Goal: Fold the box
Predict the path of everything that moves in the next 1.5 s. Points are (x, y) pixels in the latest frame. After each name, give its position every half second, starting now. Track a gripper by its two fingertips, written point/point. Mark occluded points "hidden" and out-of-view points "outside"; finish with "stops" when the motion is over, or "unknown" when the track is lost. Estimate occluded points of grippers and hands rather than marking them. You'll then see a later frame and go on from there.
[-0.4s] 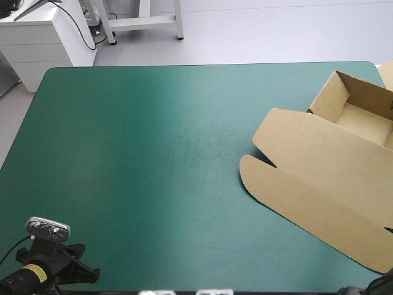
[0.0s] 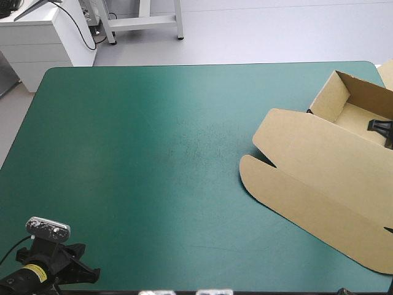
right gripper: (386, 145)/(369, 125) (329, 210)/(338, 193) (308, 258)/(324, 238) (306, 266)/(322, 245)

